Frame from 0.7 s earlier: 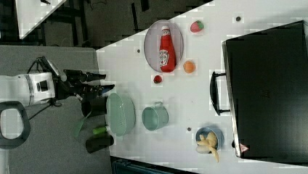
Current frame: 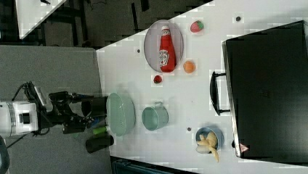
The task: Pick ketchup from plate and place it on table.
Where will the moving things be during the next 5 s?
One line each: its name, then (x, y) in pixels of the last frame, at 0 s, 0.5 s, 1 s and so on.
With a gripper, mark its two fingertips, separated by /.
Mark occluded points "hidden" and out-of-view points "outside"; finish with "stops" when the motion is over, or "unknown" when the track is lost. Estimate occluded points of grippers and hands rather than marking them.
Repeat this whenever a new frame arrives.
red ketchup bottle: (167, 51) (167, 51) (167, 51) (167, 51) (167, 51) (168, 51) (167, 51) (158, 51) (149, 52) (141, 54) (154, 74)
black robot gripper: (95, 97)/(99, 120) (112, 91)/(117, 106) (130, 86)/(136, 91) (146, 78)/(152, 78) (154, 69)/(162, 70) (158, 64)/(168, 64) (161, 60)/(174, 58) (152, 61)/(166, 60) (143, 63)/(158, 62) (135, 65)/(151, 65) (147, 84)/(163, 85)

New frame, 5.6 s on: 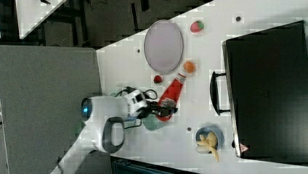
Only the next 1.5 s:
red ketchup bottle: (170, 99) (178, 98) (185, 97) (189, 97)
black robot gripper: (161, 106)/(177, 110) (158, 102)/(173, 108) (155, 98)/(169, 107) (153, 96)/(167, 106)

